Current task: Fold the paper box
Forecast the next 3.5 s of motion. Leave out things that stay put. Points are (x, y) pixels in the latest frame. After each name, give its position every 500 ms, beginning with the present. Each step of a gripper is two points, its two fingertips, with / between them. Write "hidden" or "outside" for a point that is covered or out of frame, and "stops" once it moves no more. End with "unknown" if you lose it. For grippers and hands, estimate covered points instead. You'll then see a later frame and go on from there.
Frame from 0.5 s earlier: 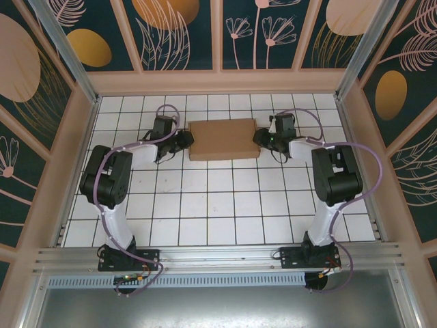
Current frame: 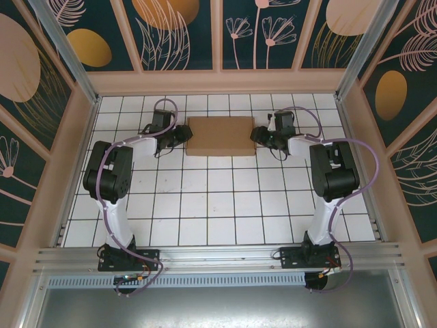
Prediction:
robot's left gripper: (184, 136)/(190, 133) (151, 111)/(171, 104) (114, 148)/(140, 144) stops
robot's right gripper: (252, 135)/(258, 138) (261, 114)/(282, 120) (278, 135)/(303, 134) (295, 161)/(318, 164) (296, 145)/(319, 148) stops

